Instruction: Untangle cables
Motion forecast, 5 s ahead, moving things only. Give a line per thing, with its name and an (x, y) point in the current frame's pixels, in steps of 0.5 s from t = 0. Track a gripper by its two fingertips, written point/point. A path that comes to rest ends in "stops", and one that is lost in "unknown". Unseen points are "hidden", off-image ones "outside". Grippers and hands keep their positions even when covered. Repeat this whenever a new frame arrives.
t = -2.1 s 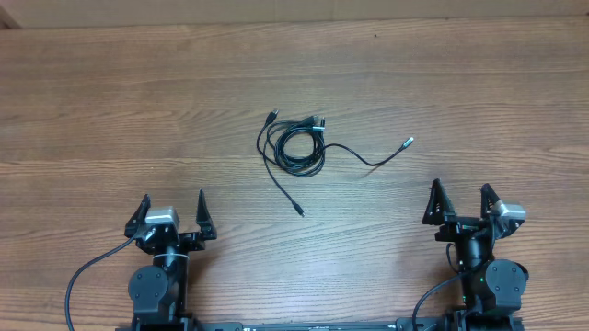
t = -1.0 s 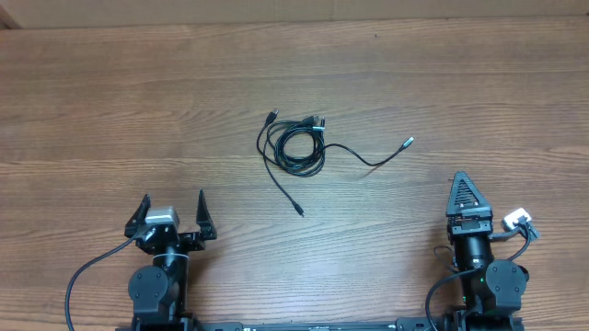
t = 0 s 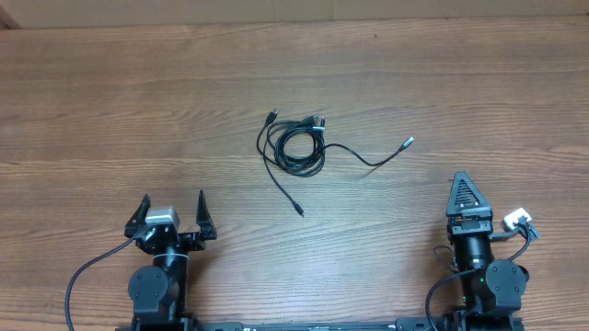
robot's left gripper: (150, 197)/(200, 193) (150, 197)/(200, 193) (150, 197)/(200, 193) (150, 197)/(200, 193) (150, 192)/(201, 189) (177, 181)/(209, 188) (153, 175)/(209, 193) (126, 95)/(196, 116) (194, 41)/(214, 45) (237, 58)/(263, 65) (257, 107)/(294, 114)
robot's right gripper: (457, 175)/(457, 191) (457, 179)/(457, 187) (457, 175)/(457, 191) (457, 175)/(457, 191) (456, 175)/(458, 191) (454, 175)/(458, 191) (441, 179)/(450, 178) (438, 184)/(461, 175) (424, 131)/(455, 133) (399, 114)/(422, 127) (393, 122)/(421, 141)

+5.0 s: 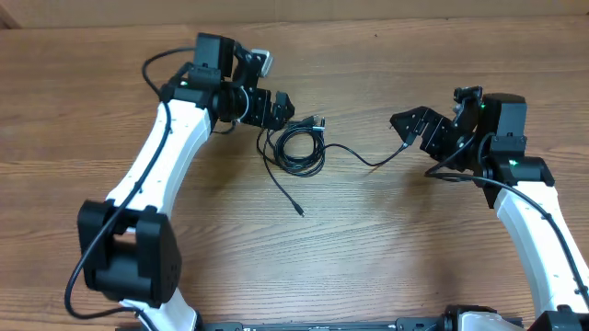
black cable with large USB plug: (294, 143) (294, 143) (294, 143) (308, 136) (322, 129) (333, 131) (335, 133) (335, 132) (335, 131) (314, 112) (288, 90)
black cable with small black plug: (291, 156) (291, 156) (291, 156) (303, 150) (315, 143) (325, 146) (329, 146) (333, 142) (337, 139) (315, 120) (287, 98)
black cable with silver tip: (326, 147) (326, 147) (326, 147) (338, 132) (350, 118) (356, 124) (357, 128) (357, 127) (357, 127) (345, 119) (330, 109)
robot's left gripper: (257, 107)/(294, 114) (270, 130)/(304, 128) (224, 164)/(267, 156) (229, 161)/(272, 152) (258, 147)/(296, 138) (272, 155)/(312, 148) (307, 179)/(328, 144) (324, 160)/(326, 153) (319, 151)/(319, 151) (300, 136)/(301, 136) (265, 76)/(265, 76)
robot's right gripper: (393, 122)/(421, 141) (358, 130)/(384, 156) (345, 156)/(382, 145) (357, 160)/(357, 160) (376, 88)/(376, 88) (379, 99)/(379, 99) (381, 111)/(381, 111) (381, 114)/(381, 114) (381, 114)/(381, 114) (381, 114)/(381, 114) (377, 118)/(377, 118)

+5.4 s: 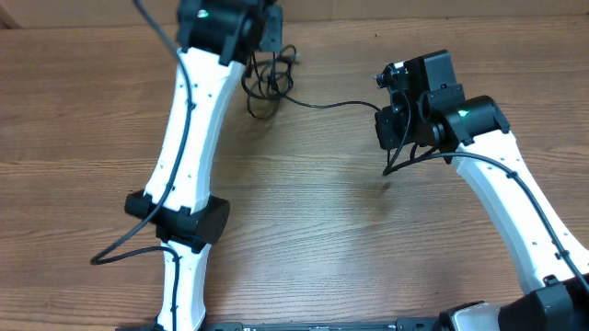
black cable with large USB plug: (267, 72) (273, 53) (232, 57) (217, 80) (212, 88) (184, 99) (189, 127) (228, 109) (264, 109) (269, 126) (256, 136)
black cable with small black plug: (265, 81) (265, 70) (234, 75) (217, 97) (212, 104) (181, 109) (184, 143) (219, 129) (266, 143) (290, 159) (334, 148)
black cable with silver tip: (318, 101) (359, 99) (382, 107) (380, 127) (379, 134) (318, 149) (296, 149) (311, 152) (357, 157) (370, 161) (372, 163)
robot's left gripper: (250, 26)/(250, 26) (162, 9)/(163, 9) (109, 26)/(109, 26) (105, 27)/(106, 27) (111, 30)/(111, 30) (114, 29)/(115, 29) (199, 28)/(199, 28) (258, 11)/(258, 11) outside outside (92, 32)/(92, 32)
robot's right gripper: (384, 125)/(384, 125) (469, 149)/(469, 149) (538, 173)/(538, 173) (537, 171)/(537, 171) (536, 170)/(536, 170) (501, 135)/(532, 171) (400, 119)/(423, 132) (319, 141)/(349, 137) (267, 158)/(291, 135) (312, 145)/(312, 145) (408, 125)/(408, 125)

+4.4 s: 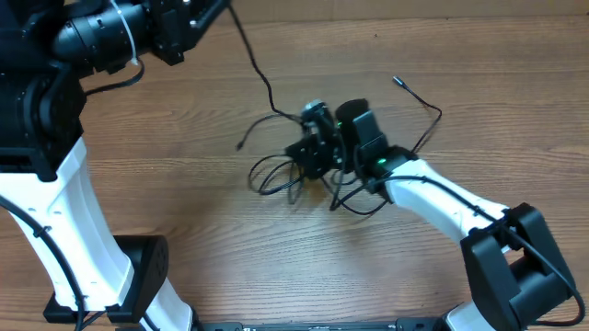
black cable with large USB plug: (271, 124) (258, 134) (253, 135) (256, 137) (263, 139) (278, 131) (287, 116) (295, 101) (304, 85) (307, 98) (286, 116)
black cable with small black plug: (282, 161) (325, 150) (346, 154) (345, 160) (341, 161) (341, 163) (364, 142) (387, 122) (410, 101) (465, 109) (493, 123)
black cable with silver tip: (370, 161) (372, 163) (373, 162) (372, 162) (371, 163) (371, 163) (381, 148) (391, 134) (400, 120) (427, 123) (440, 130)
robot's left gripper: outside (99, 31)/(100, 31) (86, 32)/(86, 32) (117, 50)/(117, 50) (182, 57)/(183, 57) (239, 55)/(239, 56) (230, 41)/(230, 41) (213, 44)/(213, 44) (168, 64)/(168, 64) (119, 74)/(120, 74) (52, 89)/(52, 89)
robot's right gripper: (292, 150)/(292, 150) (390, 124)/(391, 124) (442, 138)/(449, 141) (407, 143)/(439, 155) (350, 151)/(383, 165) (333, 161)/(368, 147) (337, 168)/(348, 159) (350, 150)/(350, 150) (420, 52)/(420, 52) (586, 86)/(587, 86) outside

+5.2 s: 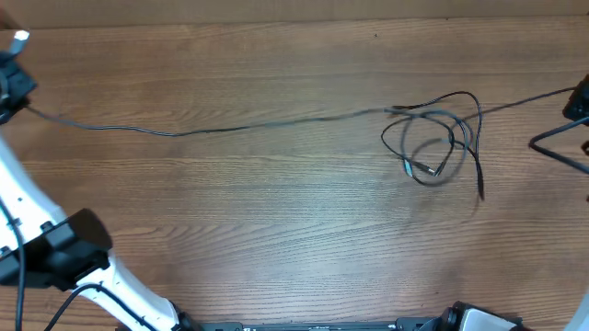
black cable with large USB plug: (271, 125) (275, 130) (298, 139) (326, 150) (342, 156) (342, 156) (342, 156) (338, 155) (281, 156) (187, 158) (94, 160)
black cable with small black plug: (497, 131) (497, 131) (503, 129) (511, 128) (515, 127) (515, 127) (515, 127) (514, 128) (512, 125) (510, 120) (508, 116)
black cable with silver tip: (442, 133) (446, 137) (449, 139) (451, 141) (453, 143) (453, 143) (453, 143) (451, 143) (445, 140) (434, 135) (424, 131)
robot's left gripper: (22, 102)/(22, 102) (30, 94)/(33, 91) (35, 94)/(77, 65) (231, 64)/(266, 85) (348, 107)/(365, 141) (355, 113)/(370, 147) (349, 118)/(367, 148) (343, 133)/(346, 136) (329, 128)/(329, 128) (167, 68)/(167, 68) (18, 87)/(19, 87)
robot's right gripper: outside (583, 88)/(583, 88) (579, 87)/(579, 87) (573, 87)/(573, 87) (570, 87)/(570, 87) (570, 87)/(570, 87) (566, 87)/(566, 87) (565, 87)/(565, 87) (564, 87)/(565, 87) (560, 88)/(560, 88) (560, 88)/(560, 88)

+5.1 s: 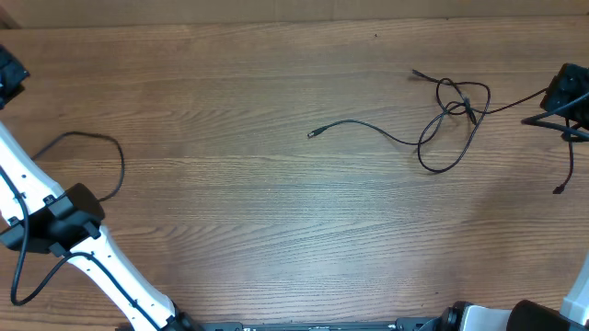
black cable with small black plug: (508, 115) (508, 115) (508, 115) (508, 115) (493, 148) (479, 179) stops
robot's left gripper: (25, 84)/(25, 84) (56, 70)/(57, 70) (73, 65)/(73, 64) (52, 77)/(93, 52) (25, 81)/(72, 51) outside/(9, 66) outside/(6, 170) (40, 257)/(68, 206) (78, 256)/(86, 205) (78, 245)/(67, 199) (91, 233)/(81, 198)
robot's right gripper: (559, 89)/(559, 89) (558, 89)/(558, 89) (557, 89)/(557, 89) (557, 89)/(557, 89) (544, 87)/(556, 91) (540, 90)/(551, 93) (537, 91)/(547, 95) (533, 90)/(544, 94) (529, 90)/(542, 94) stops

